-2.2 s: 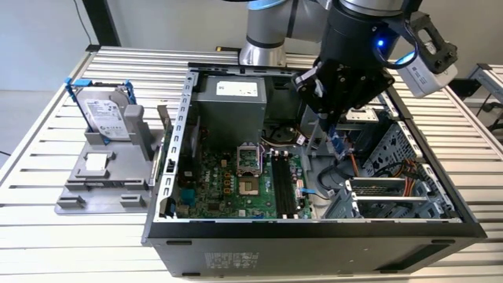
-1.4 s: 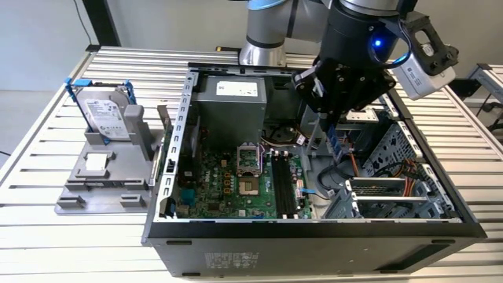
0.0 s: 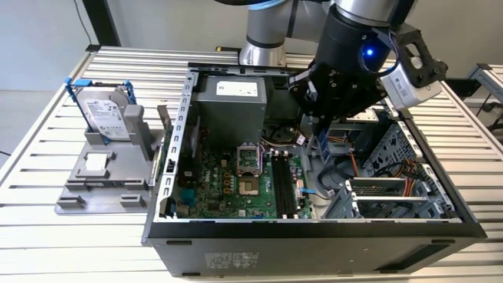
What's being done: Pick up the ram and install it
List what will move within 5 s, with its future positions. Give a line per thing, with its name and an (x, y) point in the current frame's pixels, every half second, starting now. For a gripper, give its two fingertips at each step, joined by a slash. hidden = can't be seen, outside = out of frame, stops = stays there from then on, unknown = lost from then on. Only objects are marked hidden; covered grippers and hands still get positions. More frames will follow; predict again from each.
blue RAM stick: (320, 133) (322, 138) (324, 142) (323, 146) (320, 148) (317, 150) (314, 152) (311, 154) (308, 157) (306, 159) (304, 162)
gripper: (319, 130)/(319, 130) (320, 134)/(320, 134) (322, 139)/(322, 139) (321, 142)/(321, 142) (321, 143)/(321, 143) (317, 144)/(317, 144) (312, 146)/(312, 146) (309, 149)/(309, 149) (308, 152)/(308, 152) (306, 155)/(306, 155) (304, 158)/(304, 158)

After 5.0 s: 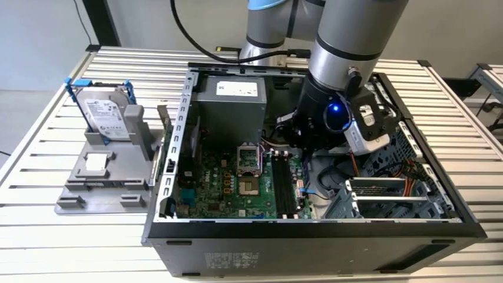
blue RAM stick: (304, 162) (302, 165) (300, 168) (299, 171) (298, 173) (297, 175) (296, 179) (296, 181) stops
gripper: (304, 158)/(304, 158) (302, 161)/(302, 161) (300, 164)/(300, 164) (299, 166)/(299, 166) (298, 169)/(298, 169) (297, 172)/(297, 172) (296, 175)/(296, 175) (295, 177)/(295, 177) stops

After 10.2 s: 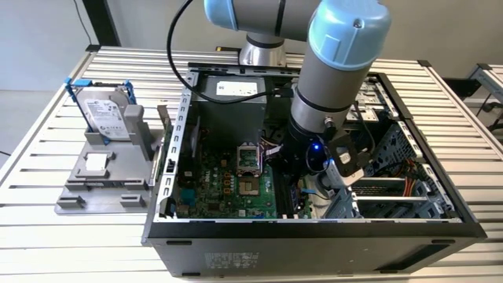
gripper: (292, 182)/(292, 182) (292, 182)/(292, 182) (292, 182)/(292, 182) (292, 182)/(292, 182) (292, 182)/(292, 182) (292, 183)/(292, 183) (292, 184)/(292, 184) (292, 184)/(292, 184) (315, 181)/(271, 180) (316, 179)/(272, 178) (319, 172)/(274, 171)

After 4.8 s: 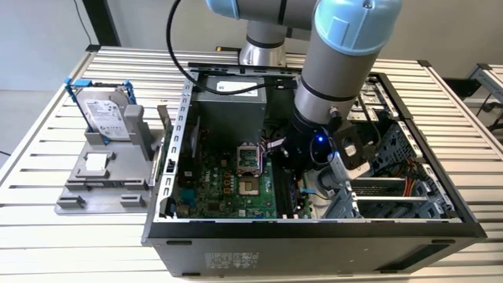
gripper: (317, 175)/(273, 174) (319, 171)/(274, 170) (295, 174)/(295, 174) stops

